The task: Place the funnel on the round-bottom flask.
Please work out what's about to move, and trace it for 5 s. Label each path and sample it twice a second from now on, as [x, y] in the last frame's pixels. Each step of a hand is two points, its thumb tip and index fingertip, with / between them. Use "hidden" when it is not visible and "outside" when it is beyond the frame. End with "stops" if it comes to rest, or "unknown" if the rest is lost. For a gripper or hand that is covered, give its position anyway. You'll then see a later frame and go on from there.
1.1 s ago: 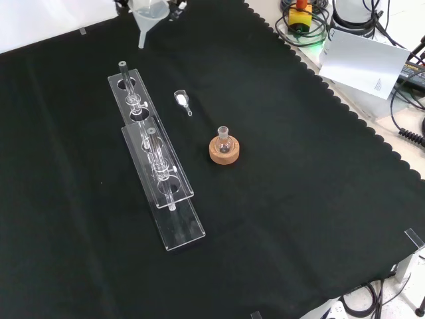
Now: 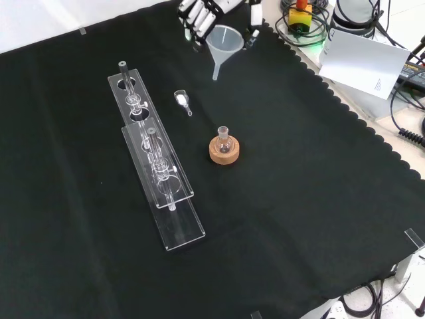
translucent plastic funnel: [222, 48] [232, 68] [237, 83] [236, 89] [234, 94] [232, 96] [231, 98] [229, 98] [226, 99] stops
white five-fingered robot hand: [246, 47]/[199, 49] [255, 66]/[208, 71] [260, 80]/[214, 87] [258, 85]/[212, 93] [256, 90]/[210, 98] [254, 92]/[209, 101] [253, 94]/[208, 103] [250, 94]/[205, 104] [247, 95]/[203, 104] stops

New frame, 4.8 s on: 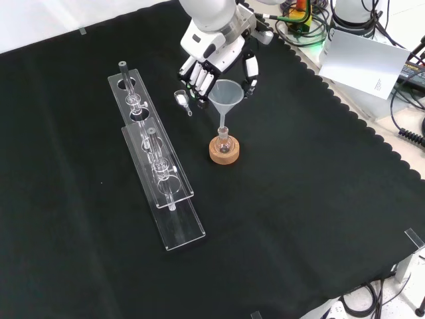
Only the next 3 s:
translucent plastic funnel: [225, 100] [226, 102] [226, 105] [224, 111] [222, 116] [220, 120] [220, 120]
white five-fingered robot hand: [246, 96]/[203, 105] [246, 98]/[203, 108] [247, 100]/[203, 110] [247, 101]/[201, 113] [247, 103]/[199, 116] [247, 101]/[197, 113] [248, 93]/[195, 104]

